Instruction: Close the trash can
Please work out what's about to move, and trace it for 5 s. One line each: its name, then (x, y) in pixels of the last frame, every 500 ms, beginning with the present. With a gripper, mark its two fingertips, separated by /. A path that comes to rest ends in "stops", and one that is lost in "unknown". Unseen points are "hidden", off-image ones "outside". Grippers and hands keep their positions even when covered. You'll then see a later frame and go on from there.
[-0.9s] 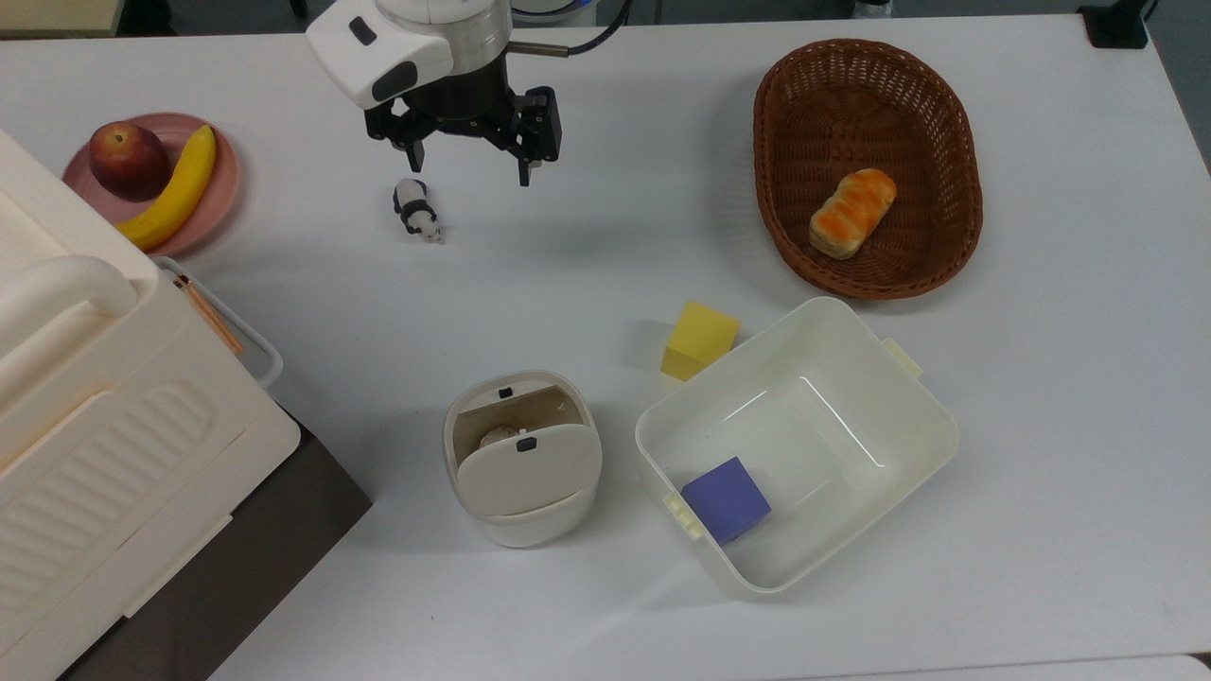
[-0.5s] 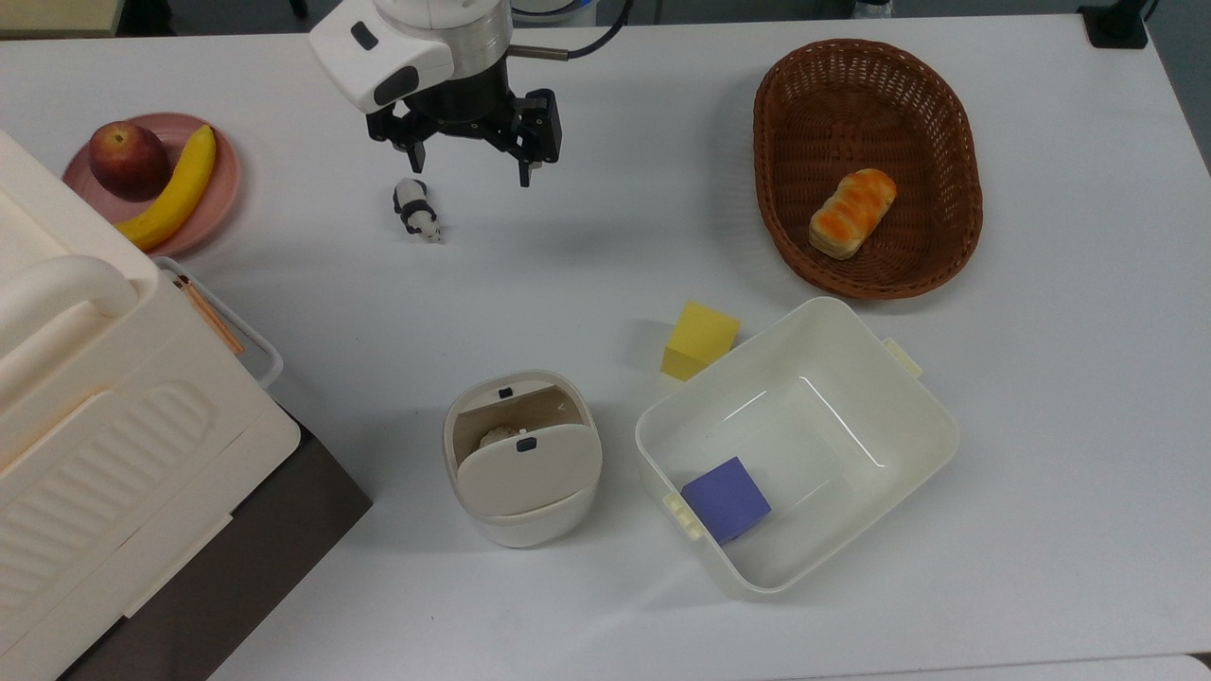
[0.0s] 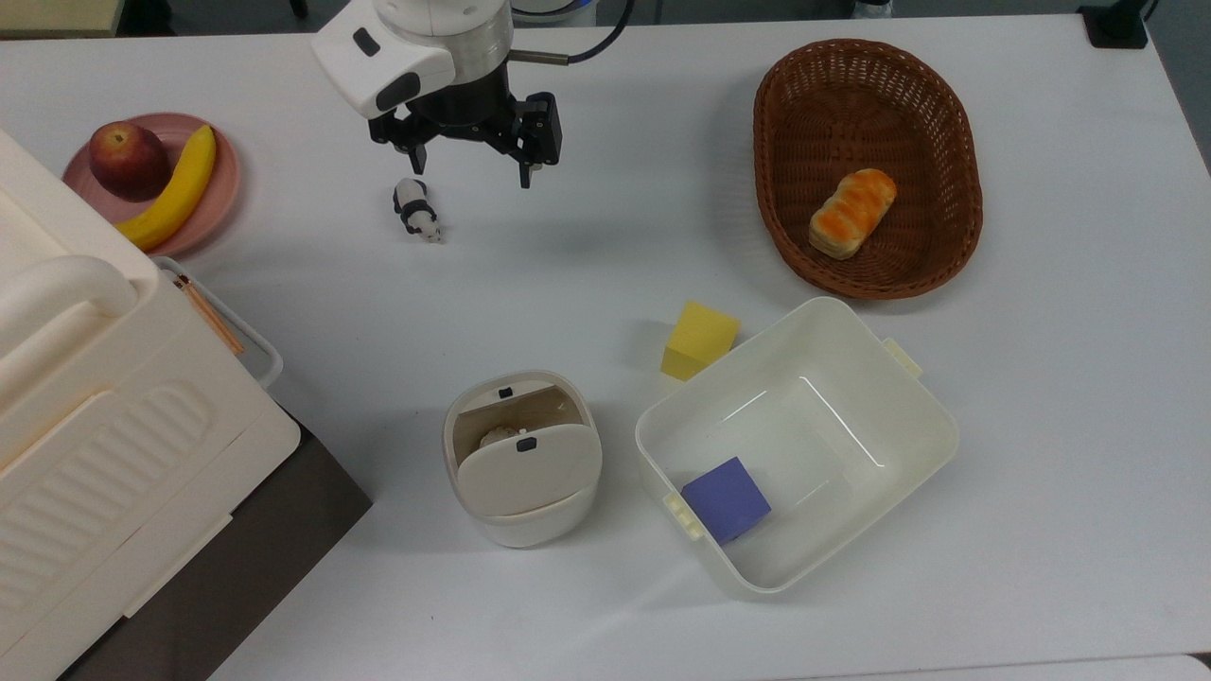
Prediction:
white trash can lid: (528, 469) (528, 469) (528, 469) (528, 469) (528, 469) (528, 469) (527, 466) (522, 454) (519, 446) stops
gripper: (427, 168)/(524, 180) (429, 169)/(524, 181) (454, 183)/(487, 187) (436, 261)/(439, 261) (474, 396)/(475, 396) (511, 444)/(512, 444) (519, 465)/(520, 465) (520, 434)/(521, 434) (529, 410)/(530, 410) (531, 409)/(532, 409) (523, 397)/(528, 397)

